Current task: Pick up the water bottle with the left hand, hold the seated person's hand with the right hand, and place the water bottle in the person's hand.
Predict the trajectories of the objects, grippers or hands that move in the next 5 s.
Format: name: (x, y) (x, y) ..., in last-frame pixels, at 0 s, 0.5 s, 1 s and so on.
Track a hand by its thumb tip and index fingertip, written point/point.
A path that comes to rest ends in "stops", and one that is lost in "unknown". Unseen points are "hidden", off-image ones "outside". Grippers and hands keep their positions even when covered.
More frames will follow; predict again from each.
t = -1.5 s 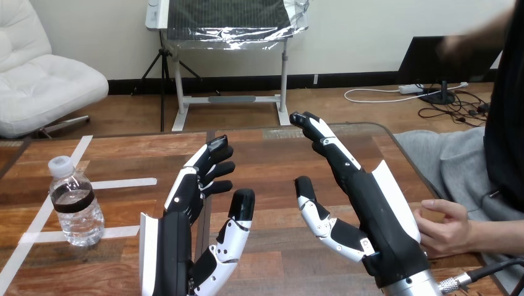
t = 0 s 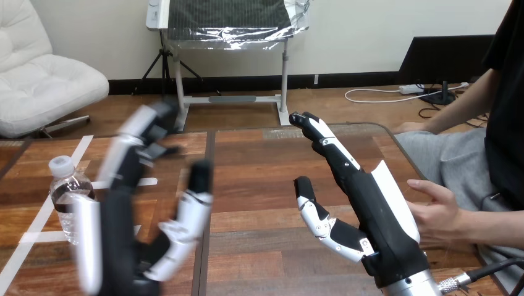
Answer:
left robot hand: (202, 164)/(171, 104) (157, 157)/(114, 106) (113, 151)/(57, 108) (68, 145)/(0, 110) (61, 157)/(0, 119) (84, 164)/(0, 124) (100, 164)/(0, 131) (109, 165)/(26, 140) (117, 167)/(47, 150) (120, 171)/(50, 157) (123, 176)/(51, 162)
person's left hand: (408, 182)/(403, 204) (407, 188)/(402, 209) (406, 193)/(401, 215) (405, 199)/(400, 221) (407, 197)/(401, 219) (406, 197)/(401, 219) (404, 196)/(400, 218) stops

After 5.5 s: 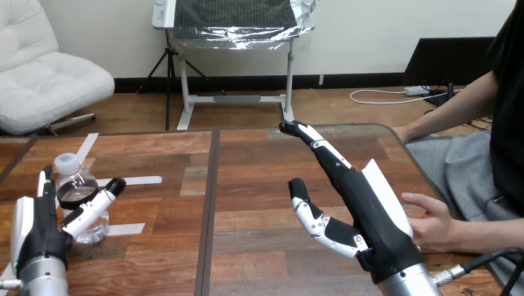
clear water bottle: (84, 202) (85, 202) (87, 203) (92, 205) (95, 205) (97, 205) (98, 205) (99, 205) (102, 202) (106, 200) (107, 199)
left robot hand: (121, 182)/(48, 167) (118, 188)/(58, 170) (115, 194)/(67, 174) (111, 202)/(72, 176) (112, 205)/(75, 176) (116, 205)/(77, 176) (120, 204)/(77, 175) (130, 202)/(78, 174) (141, 195)/(80, 170) (147, 191)/(81, 167) (147, 189)/(84, 167)
right robot hand: (295, 182)/(282, 126) (295, 182)/(279, 129) (295, 181)/(277, 131) (295, 180)/(274, 134) (294, 181)/(271, 139) (294, 182)/(269, 143) (294, 182)/(268, 145) stops

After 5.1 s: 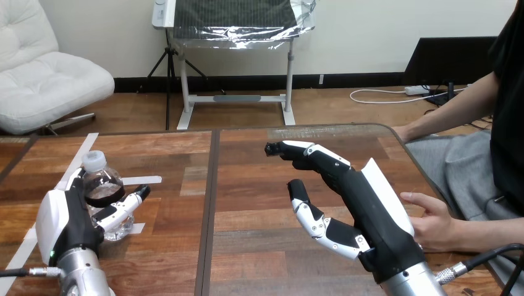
clear water bottle: (107, 199) (113, 202) (117, 204) (120, 205) (120, 205) (123, 205) (139, 205) (164, 212) (189, 219) (199, 206) (196, 182)
left robot hand: (147, 189)/(84, 168) (139, 189)/(93, 174) (140, 190)/(97, 175) (144, 192)/(100, 176) (146, 192)/(101, 175) (147, 192)/(103, 175) (160, 191)/(110, 177) (183, 198)/(129, 185) (208, 205)/(151, 192) (219, 193)/(158, 177) (218, 170)/(154, 149)
right robot hand: (294, 182)/(267, 149) (294, 182)/(267, 149) (294, 182)/(267, 148) (294, 182)/(268, 148) (295, 182)/(269, 148) (295, 182)/(269, 148) (295, 183)/(270, 147) (296, 184)/(271, 146) (296, 185)/(273, 144) (297, 188)/(277, 142) (309, 213)/(297, 158)

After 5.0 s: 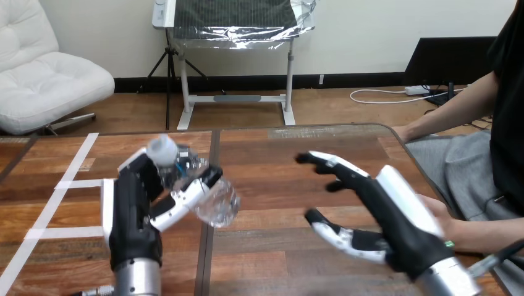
clear water bottle: (196, 182) (200, 161) (204, 155) (203, 155) stops
left robot hand: (218, 170)/(154, 149) (225, 149)/(155, 123) (231, 144)/(159, 116) (230, 144)/(158, 116) (230, 146)/(157, 117) stops
right robot hand: (309, 213)/(297, 158) (354, 215)/(346, 141) (381, 212)/(375, 128) (399, 218)/(390, 134) (412, 230)/(396, 150) (423, 238)/(404, 164) (434, 245)/(413, 176) (443, 249)/(422, 182) (450, 253)/(430, 186) (453, 259)/(432, 192) (454, 263)/(433, 197)

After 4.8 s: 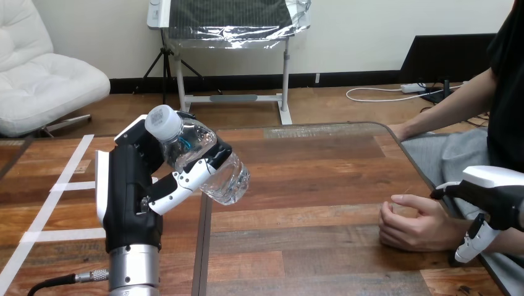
right robot hand: (453, 262)/(432, 195) (455, 265)/(435, 199) (461, 270)/(442, 206) (468, 273)/(448, 213) (473, 271)/(452, 214) (476, 267)/(456, 214) (477, 265)/(458, 212) (475, 262)/(458, 209) (469, 258)/(455, 206) (463, 253)/(452, 203) (457, 249)/(449, 200)
person's left hand: (391, 197)/(384, 204) (393, 198)/(384, 204) (392, 197)/(384, 204) (390, 198)/(383, 204) (387, 198)/(383, 203) (385, 197)/(381, 202) (383, 196)/(380, 201) (383, 192)/(379, 198) stops

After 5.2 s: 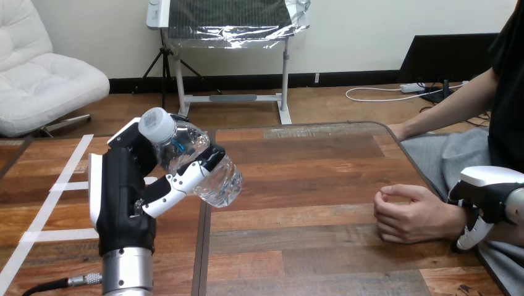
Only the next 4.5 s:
clear water bottle: (193, 159) (192, 161) (191, 164) (191, 164) (191, 164) (190, 165) (190, 165) (191, 165) (196, 161) (204, 155)
left robot hand: (221, 150)/(147, 119) (220, 152)/(146, 121) (219, 154)/(145, 123) (219, 155)/(145, 124) (219, 155)/(145, 124) (217, 155)/(144, 126) (217, 155)/(144, 126) (218, 154)/(145, 125) (224, 150)/(151, 121) (232, 146)/(161, 114)
right robot hand: (455, 248)/(449, 200) (449, 243)/(445, 195) (443, 239)/(441, 191) (440, 236)/(440, 188) (440, 235)/(440, 187) (439, 233)/(440, 184) (438, 230)/(440, 181) (436, 224)/(441, 174) (433, 212)/(441, 161) (431, 202)/(440, 150)
person's left hand: (381, 189)/(377, 195) (380, 183)/(376, 188) (380, 177)/(375, 182) (379, 176)/(375, 181) (377, 179)/(374, 184) (377, 177)/(372, 182) (378, 173)/(373, 178) (378, 165)/(373, 170) (377, 153)/(373, 158) (376, 143)/(372, 148)

